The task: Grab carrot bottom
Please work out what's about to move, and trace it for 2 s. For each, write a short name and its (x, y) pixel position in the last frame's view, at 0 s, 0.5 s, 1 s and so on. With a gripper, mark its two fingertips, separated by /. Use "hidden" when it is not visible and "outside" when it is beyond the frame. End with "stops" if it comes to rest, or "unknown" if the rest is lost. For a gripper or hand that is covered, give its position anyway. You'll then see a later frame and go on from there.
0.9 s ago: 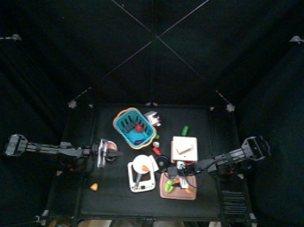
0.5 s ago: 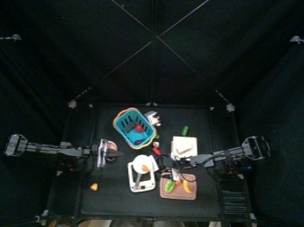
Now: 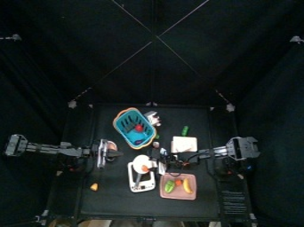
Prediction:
robot's right gripper: (148, 170)/(150, 159) (144, 172)/(145, 162) (143, 172)/(144, 163) (142, 171)/(143, 163) (141, 171)/(142, 163)

